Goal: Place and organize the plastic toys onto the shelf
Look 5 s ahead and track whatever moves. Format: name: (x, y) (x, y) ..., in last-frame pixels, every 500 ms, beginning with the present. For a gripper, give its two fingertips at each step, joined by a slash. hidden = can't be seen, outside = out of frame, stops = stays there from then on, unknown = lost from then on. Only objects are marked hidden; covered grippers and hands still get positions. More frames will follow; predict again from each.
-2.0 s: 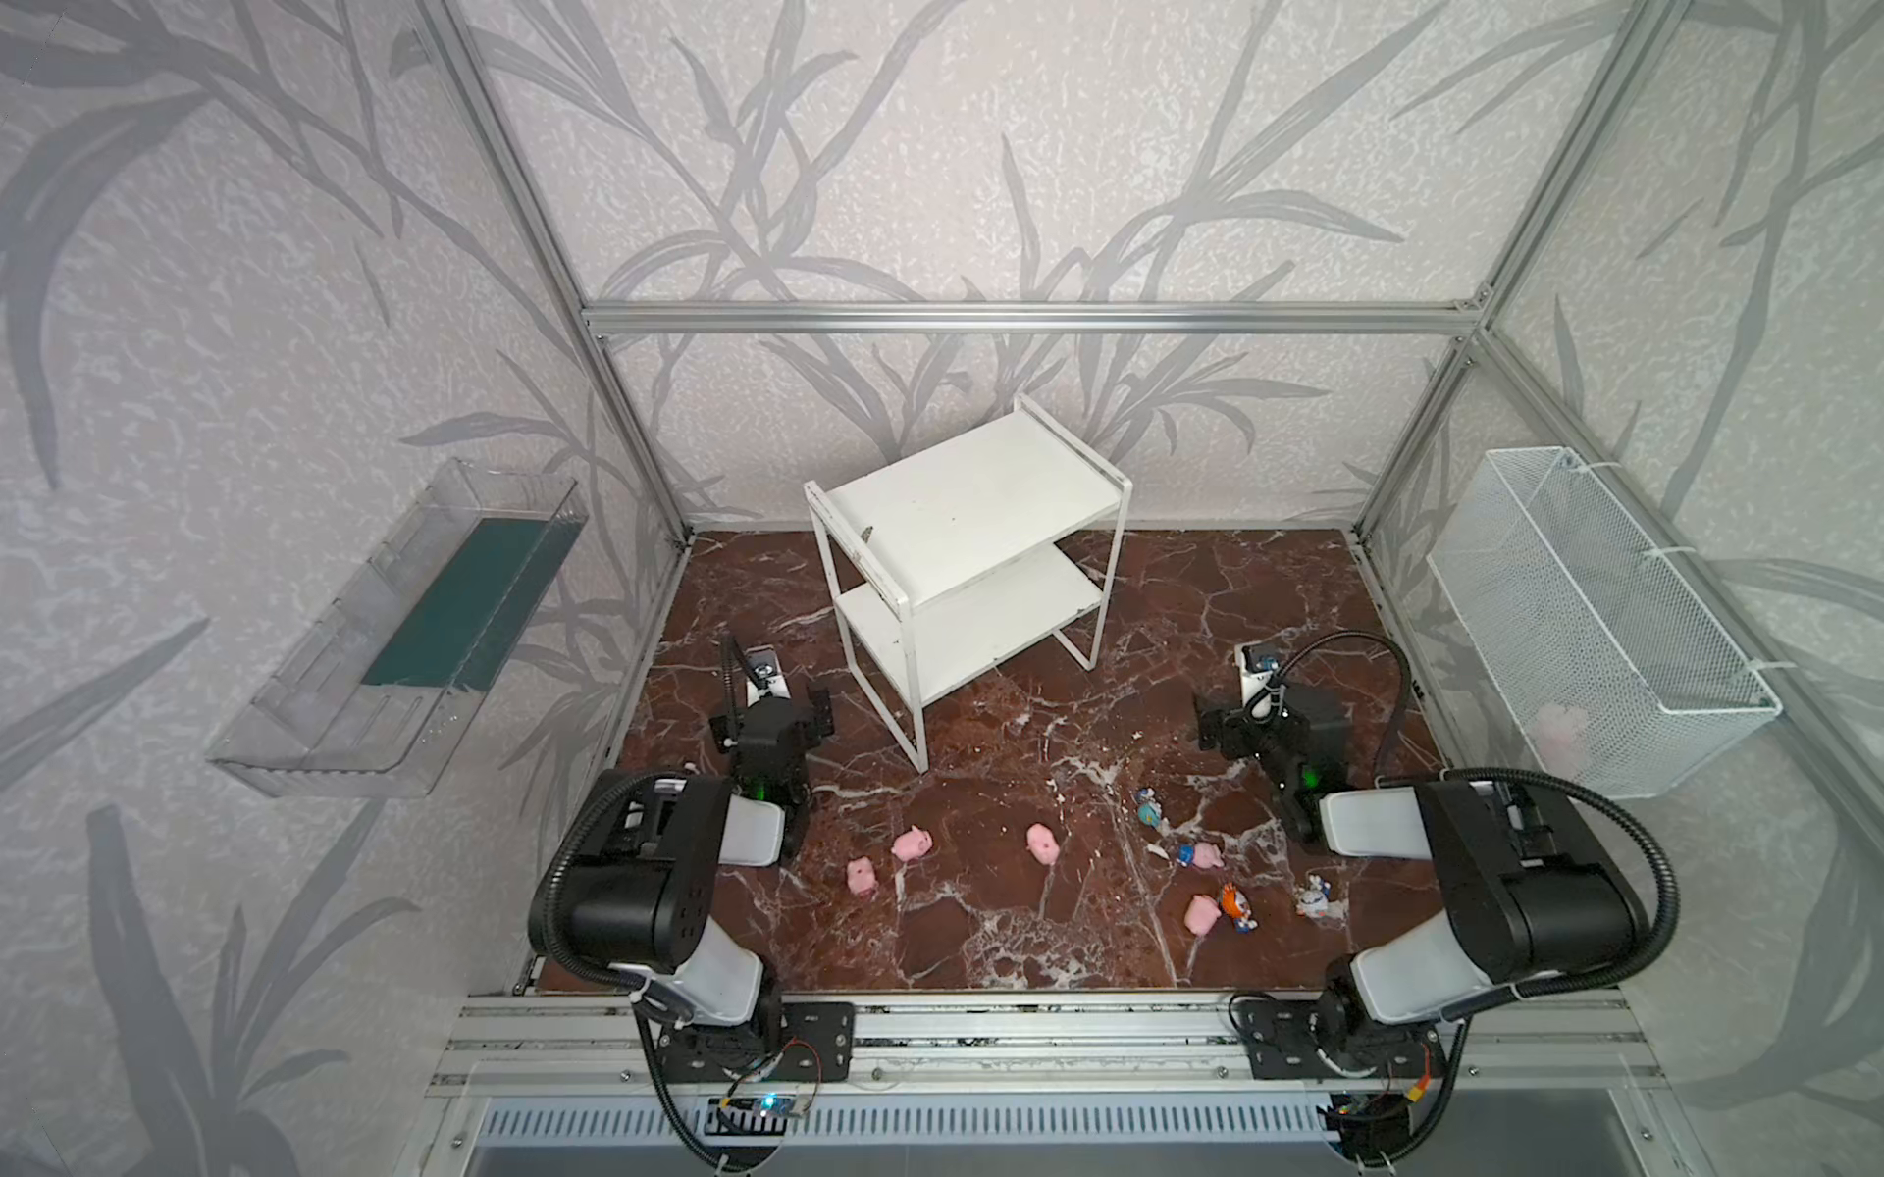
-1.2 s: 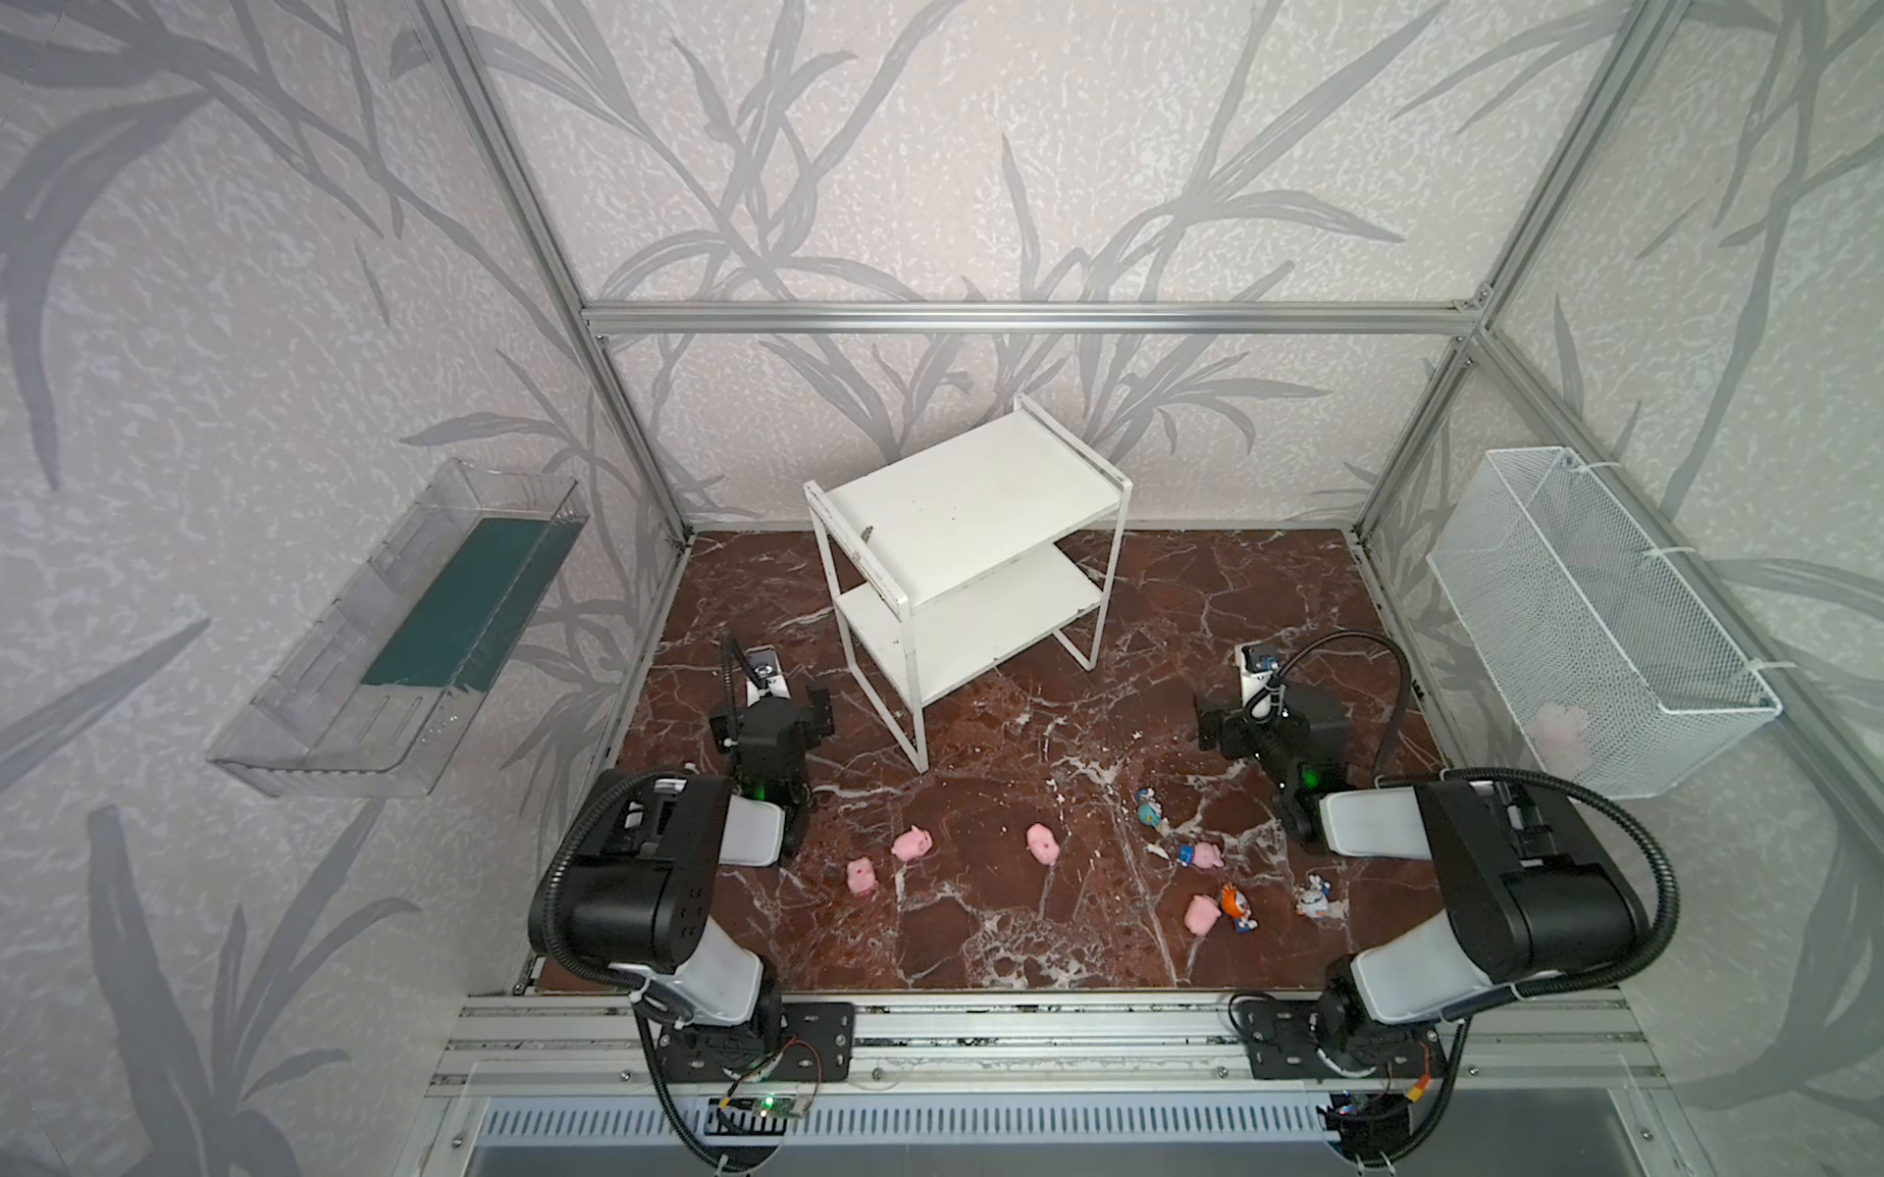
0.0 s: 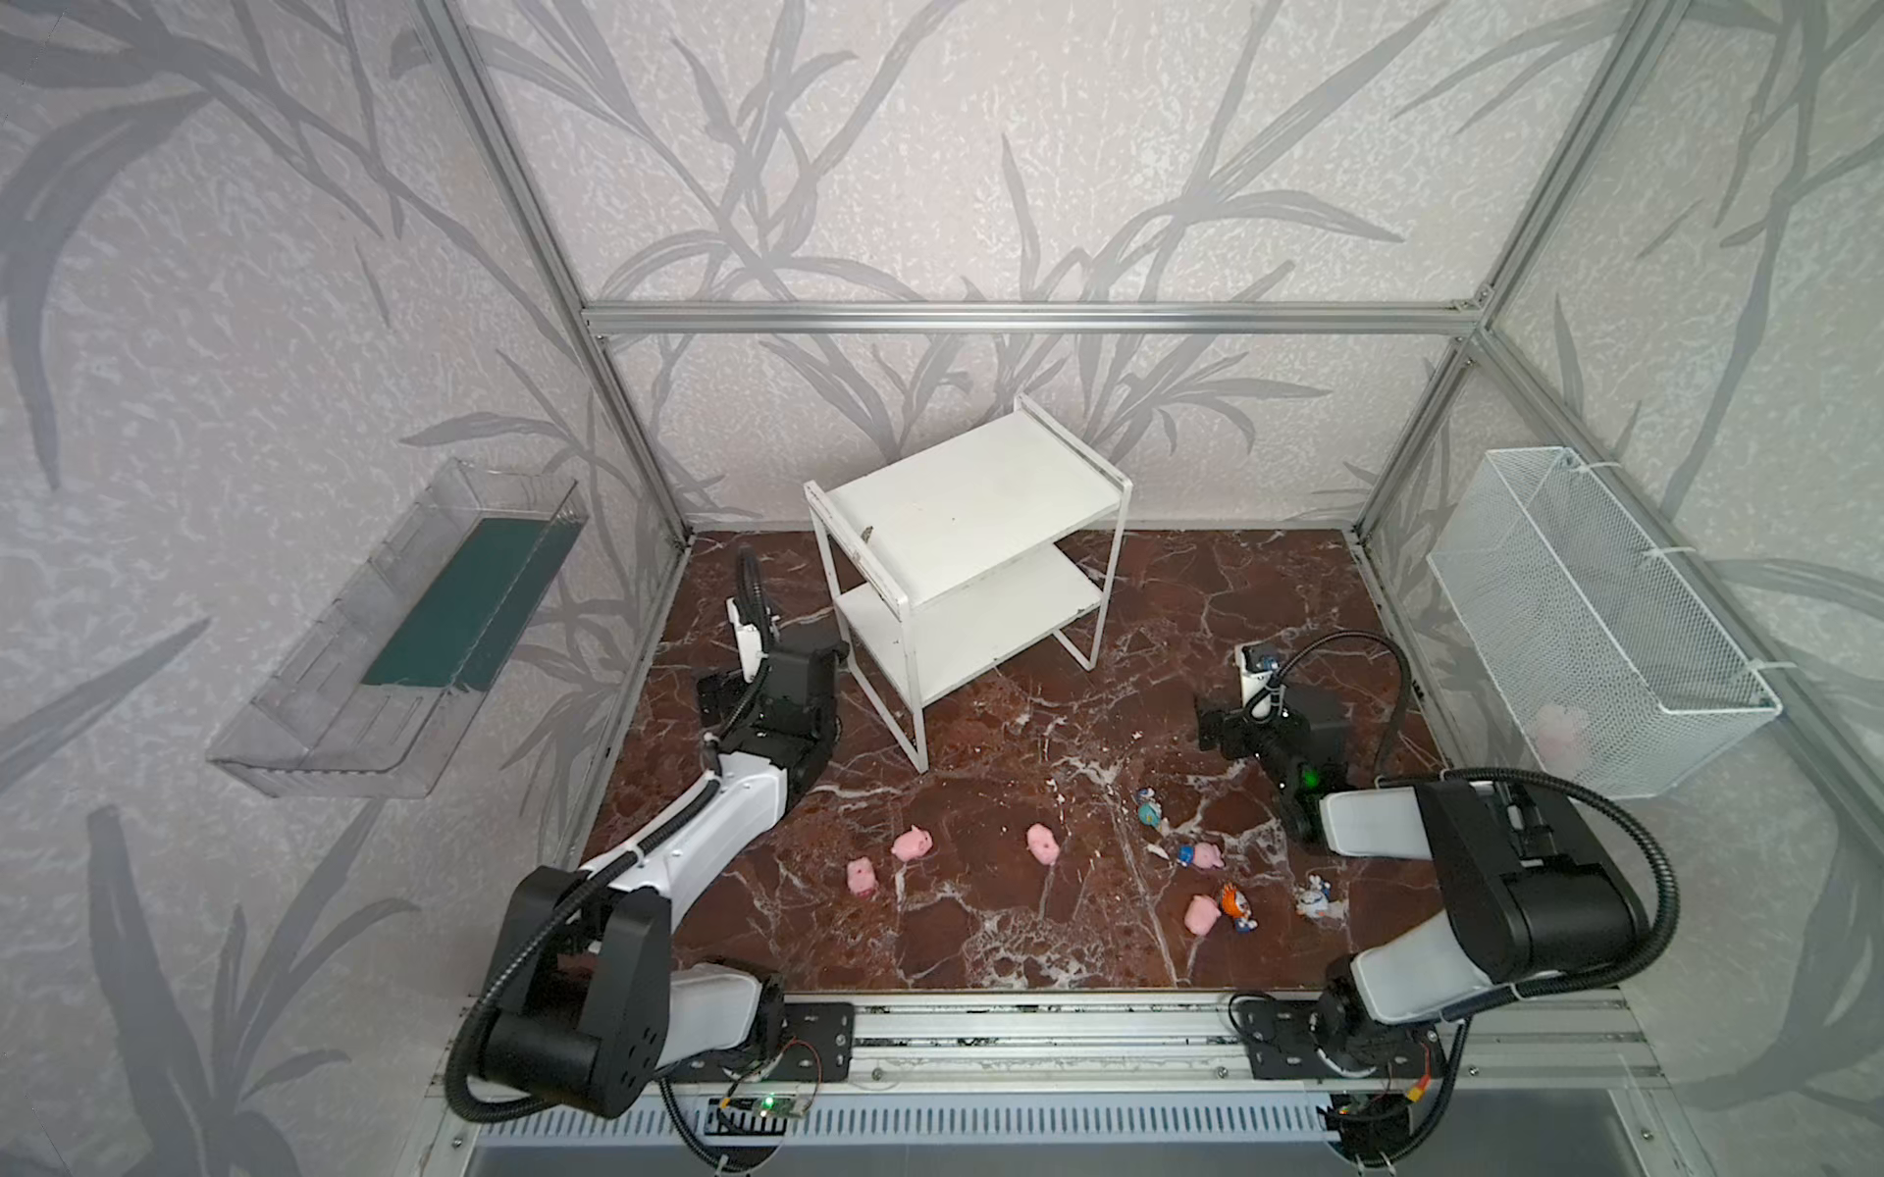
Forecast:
teal-hooded toy figure: (1151, 812) (1151, 812) (1151, 812) (1151, 812) (1152, 809) (1155, 797) (1152, 795) (1125, 786) stops
robot's left gripper: (691, 670)/(767, 643) (652, 713)/(740, 672) (742, 752)/(828, 734) (813, 772)/(889, 766) (868, 786)/(939, 798) (874, 788)/(946, 804) stops
robot's right gripper: (1196, 696)/(1262, 682) (1197, 694)/(1263, 680) (1152, 673)/(1219, 650) (1135, 780)/(1185, 769) (1159, 801)/(1191, 799) (1160, 792)/(1195, 791) (1181, 799)/(1216, 801) (1112, 787)/(1144, 783) (1121, 761)/(1136, 759) (1104, 777)/(1124, 775) (1101, 784)/(1121, 782)

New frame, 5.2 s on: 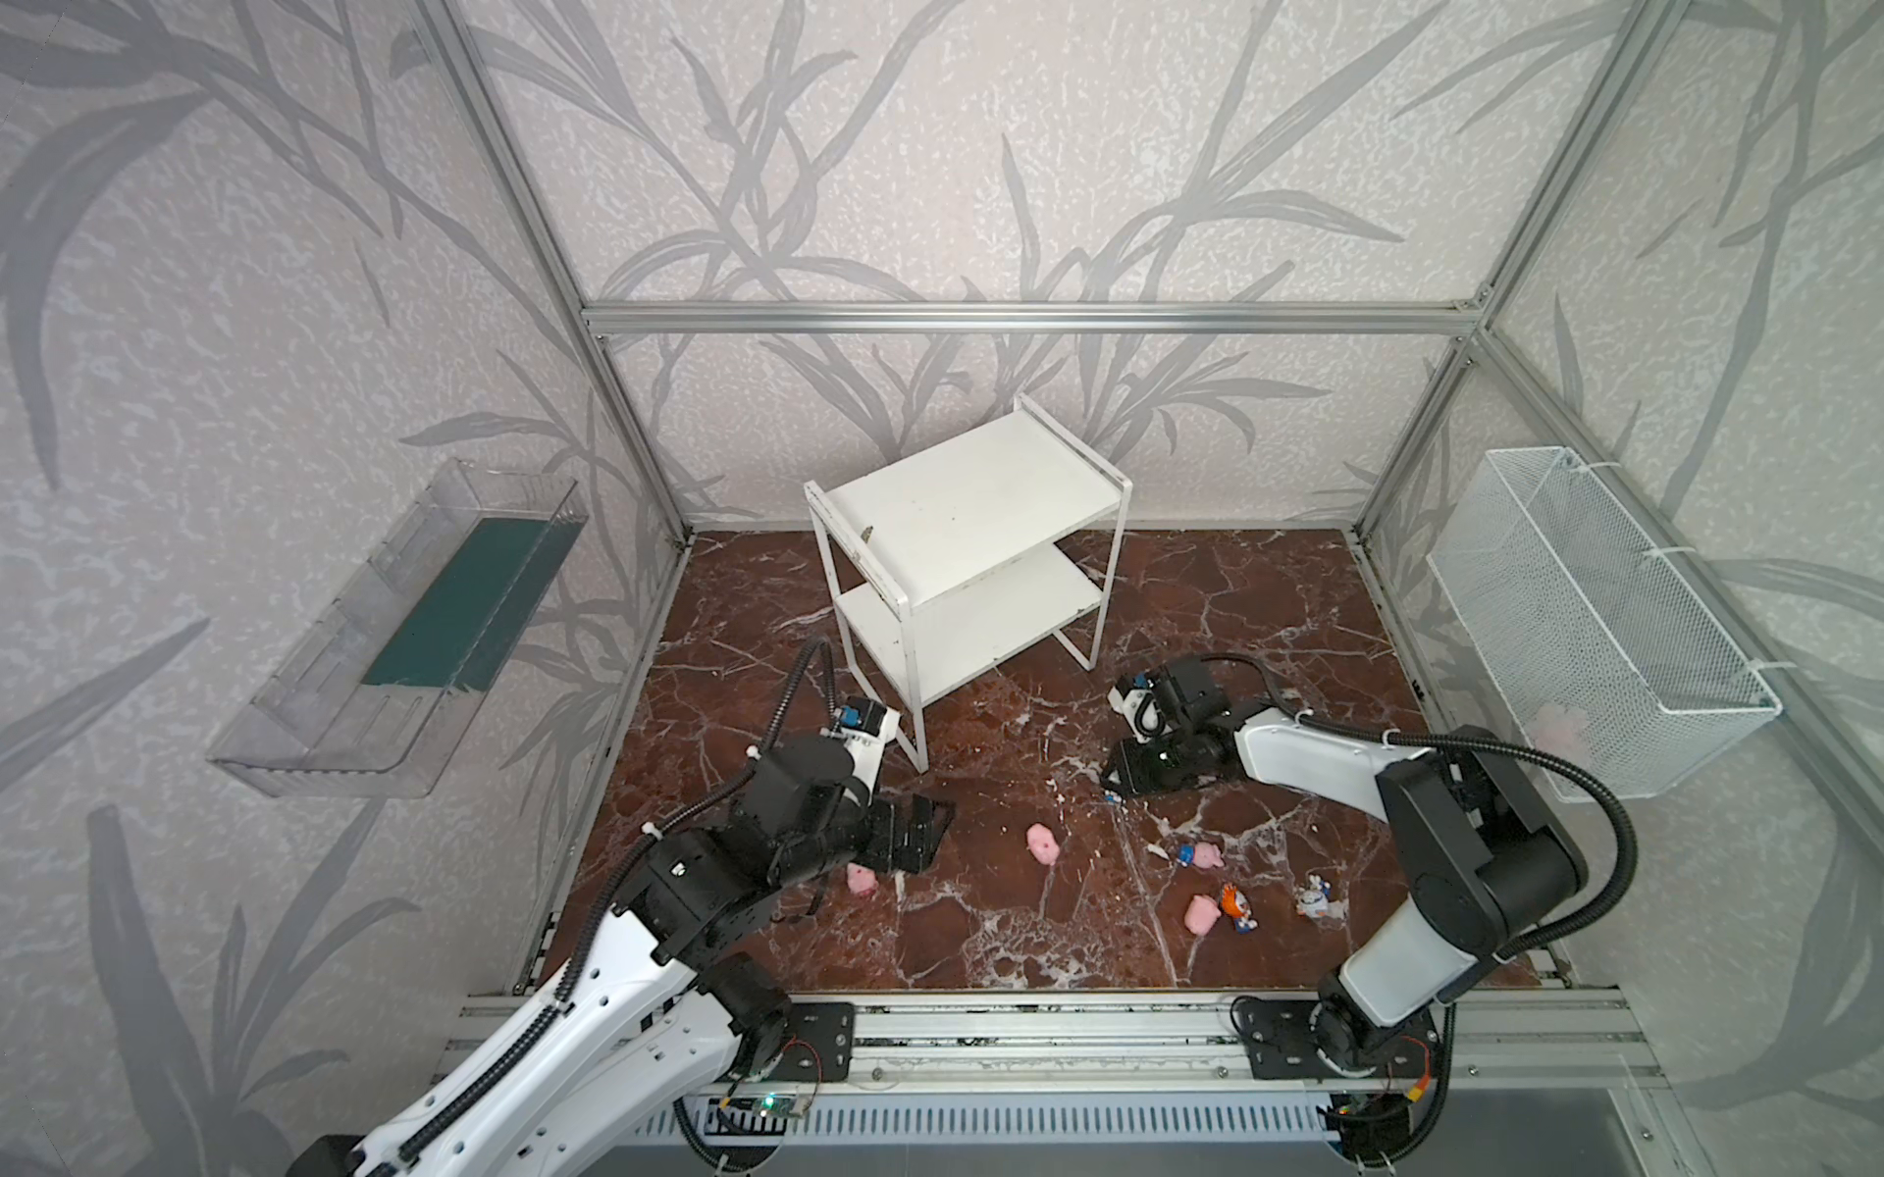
teal-hooded toy figure: (1113, 777) (1095, 756) (1057, 703) (1018, 641) (960, 556) (944, 561) (927, 565) stops
robot's left gripper: (881, 789)/(953, 809) (877, 787)/(950, 809) (844, 759)/(922, 786) (811, 753)/(895, 775) (834, 701)/(916, 746) (833, 687)/(915, 740) (818, 697)/(901, 749) (817, 699)/(901, 751) (825, 700)/(907, 752) (864, 713)/(937, 772) (871, 716)/(942, 777)
robot's right gripper: (1100, 784)/(1118, 781) (1082, 757)/(1098, 750) (1044, 708)/(1058, 695) (1002, 644)/(1017, 626) (945, 559)/(963, 540) (915, 570)/(934, 551) (913, 567)/(937, 546) (908, 572)/(945, 542) (991, 595)/(1048, 548) (1138, 744)/(1196, 715) (1184, 842)/(1229, 841)

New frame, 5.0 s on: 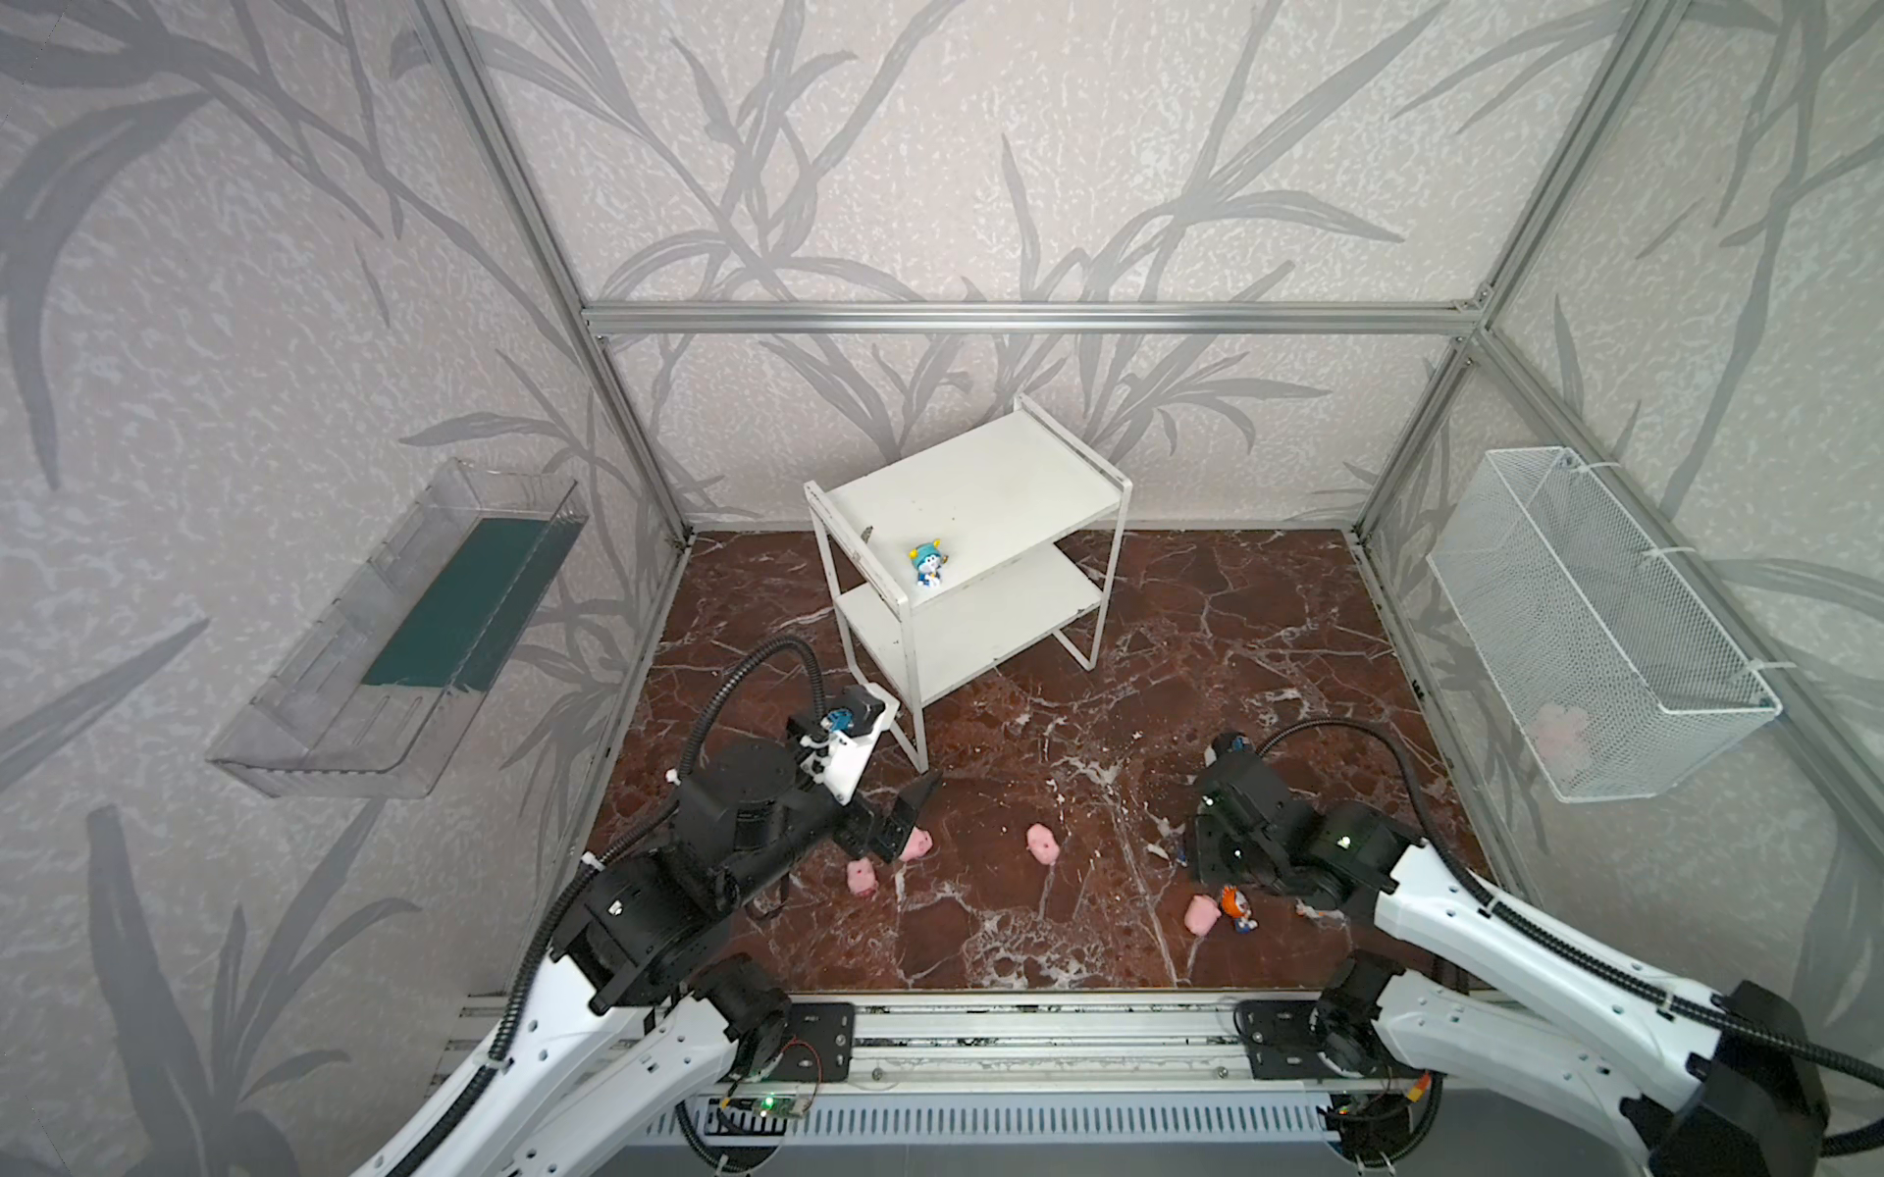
pink-hooded blue toy figure: (1198, 856) (1193, 854) (1181, 842) (1149, 829) (1136, 824) (1136, 824) (1136, 824) hidden hidden hidden (1139, 827)
robot's left gripper: (871, 716)/(942, 777) (872, 720)/(942, 781) (874, 722)/(944, 782) (874, 721)/(943, 781) (875, 721)/(944, 782) (878, 722)/(946, 783) (930, 758)/(982, 829) stops
robot's right gripper: (1184, 842)/(1229, 841) (1200, 852)/(1221, 860) (1178, 841)/(1204, 853) (1134, 804)/(1158, 811) (1128, 795)/(1159, 803) (1130, 815)/(1158, 824) (1118, 815)/(1138, 821) (1128, 815)/(1147, 815) (1179, 811)/(1200, 807) (1138, 817)/(1164, 807) (1115, 803)/(1159, 789)

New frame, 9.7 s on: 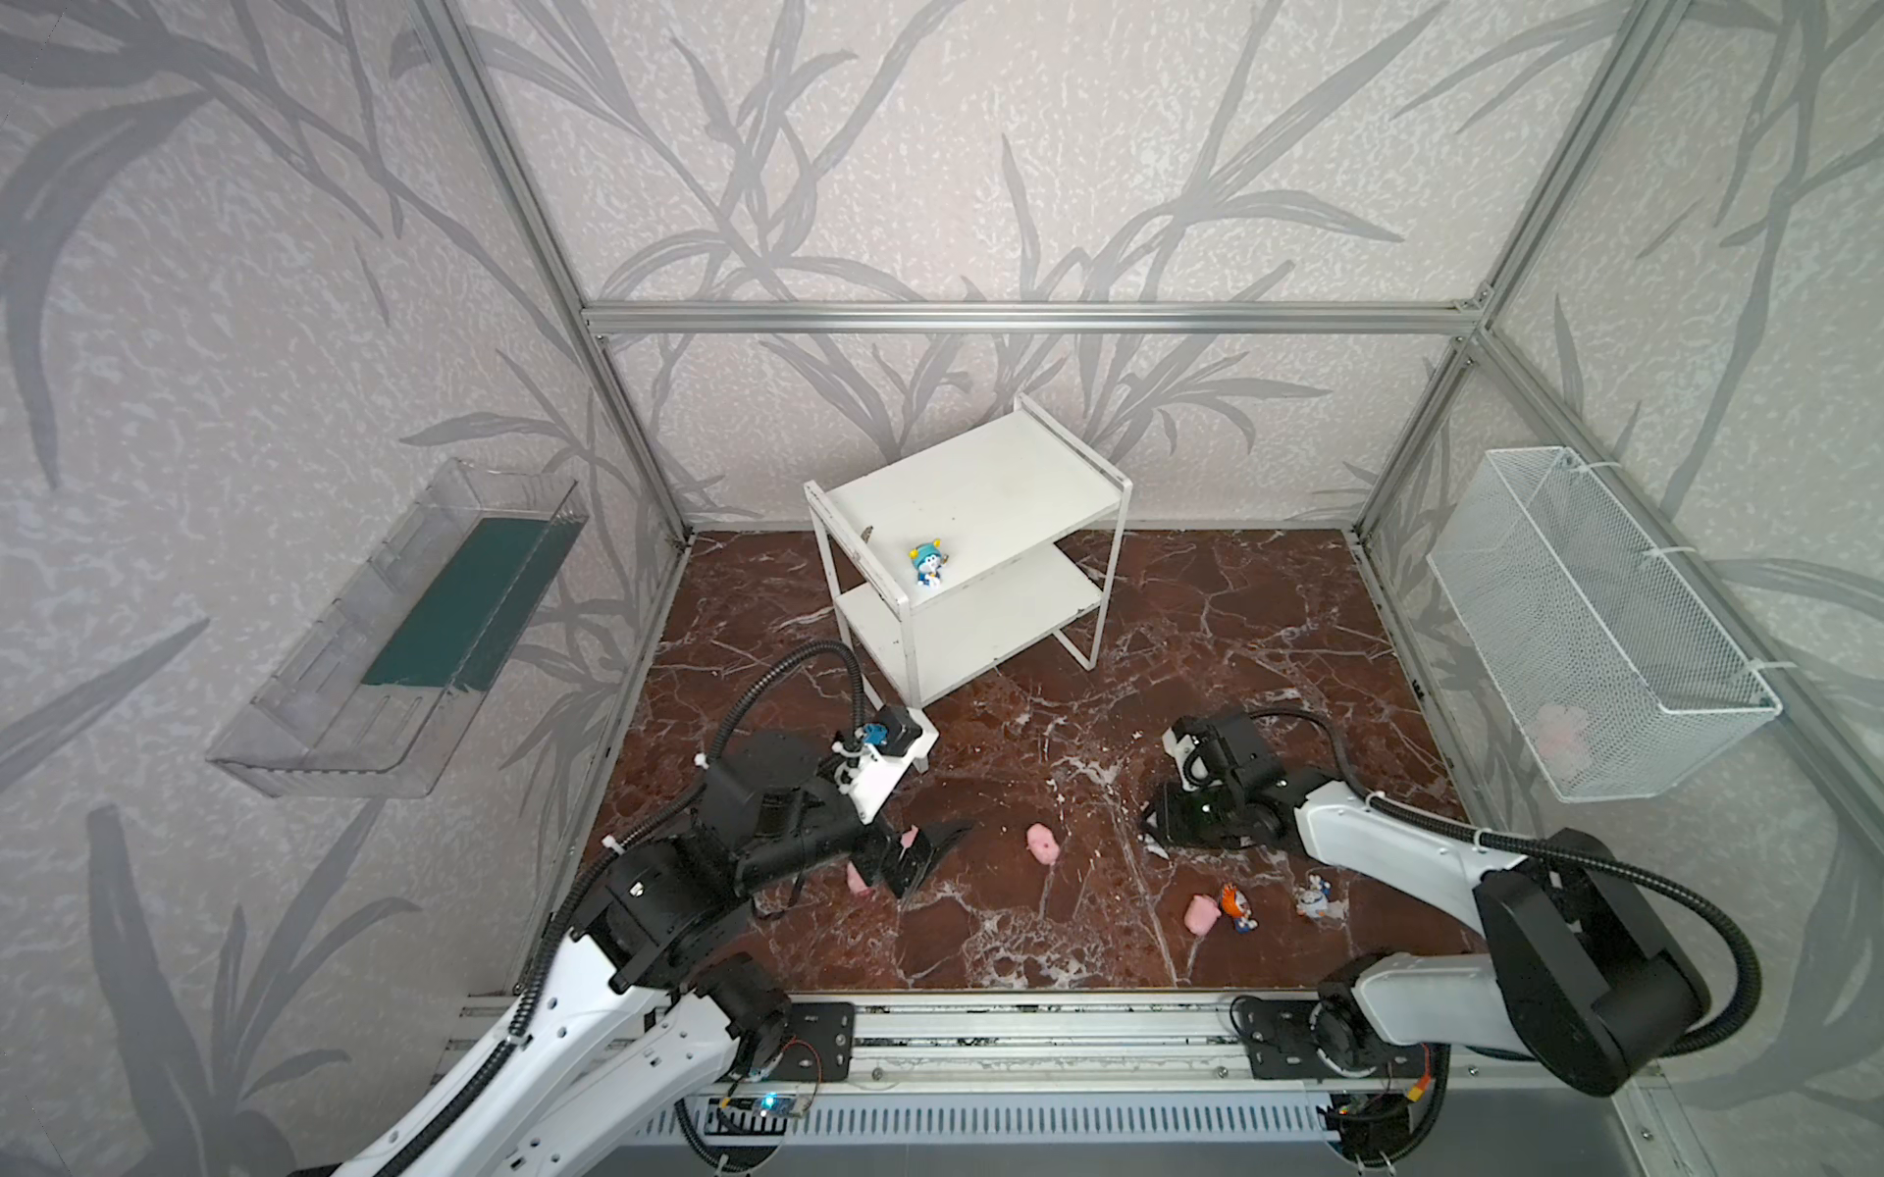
pink-hooded blue toy figure: (1151, 827) (1130, 783) (1086, 680) (1045, 562) (1013, 530) (991, 538) stops
robot's left gripper: (919, 751)/(973, 826) (917, 749)/(972, 824) (901, 735)/(963, 802) (852, 699)/(930, 752) (857, 646)/(940, 703) (860, 657)/(940, 716) (862, 667)/(941, 728) (864, 670)/(942, 731) (864, 670)/(942, 731) (873, 676)/(948, 740) (877, 679)/(950, 744)
robot's right gripper: (1139, 824)/(1158, 827) (1122, 787)/(1137, 785) (1076, 689)/(1086, 676) (1035, 572)/(1045, 556) (1004, 539)/(1013, 522) (984, 549)/(991, 532) (962, 543)/(969, 526) (960, 549)/(970, 523) (983, 560)/(999, 523) (1059, 657)/(1099, 596) (1163, 792)/(1236, 789)

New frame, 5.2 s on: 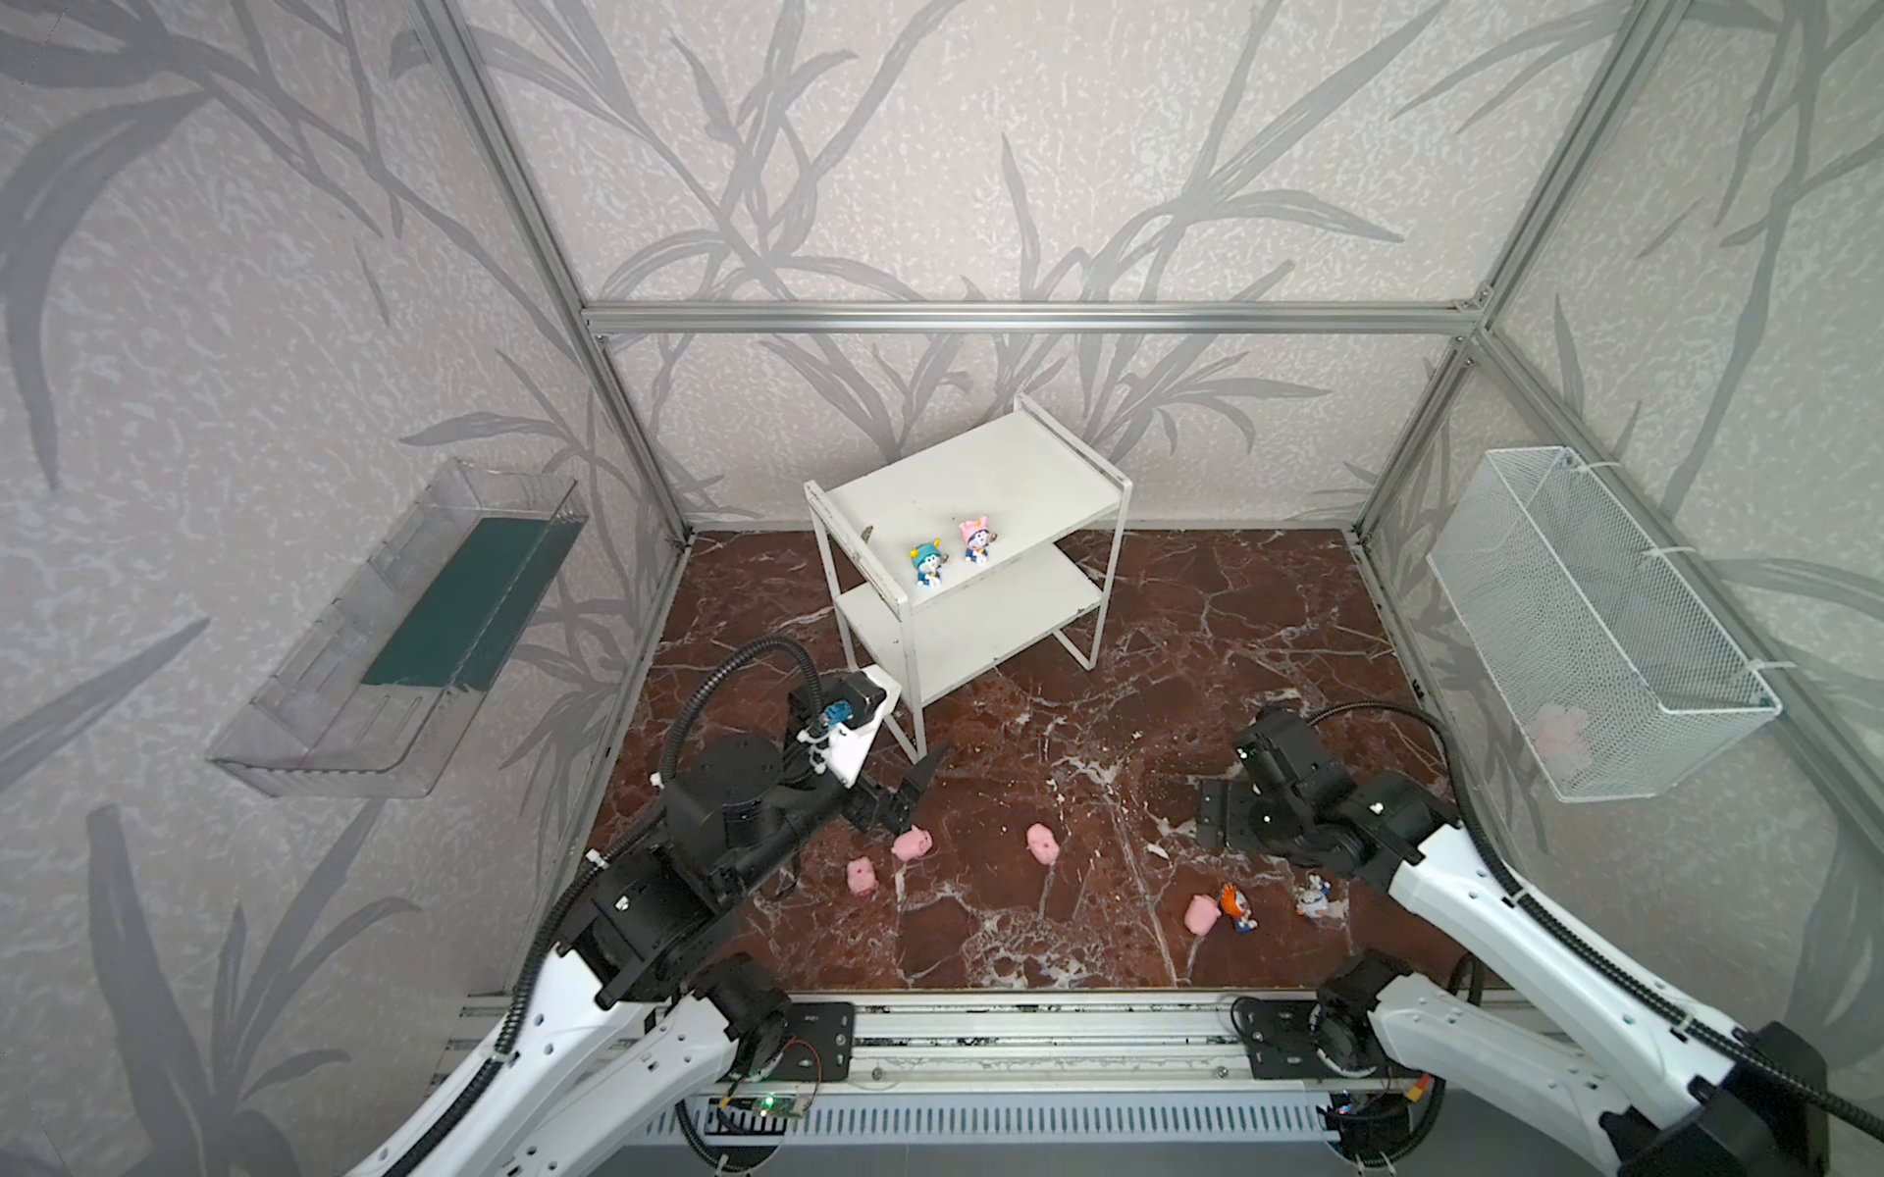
grey and white toy figure: (1316, 892) (1316, 892) (1315, 892) (1309, 892) (1304, 897) (1301, 898) (1299, 899) (1298, 900) (1285, 892) (1239, 858) (1186, 815)
robot's right gripper: (1198, 813)/(1279, 824) (1269, 839)/(1353, 877) (1282, 851)/(1338, 885) (1282, 865)/(1317, 884) (1258, 863)/(1292, 881) (1235, 867)/(1275, 887) (1270, 847)/(1335, 886) (1256, 876)/(1314, 916) (1261, 874)/(1303, 902) (1230, 842)/(1255, 855) (1137, 776)/(1172, 787)

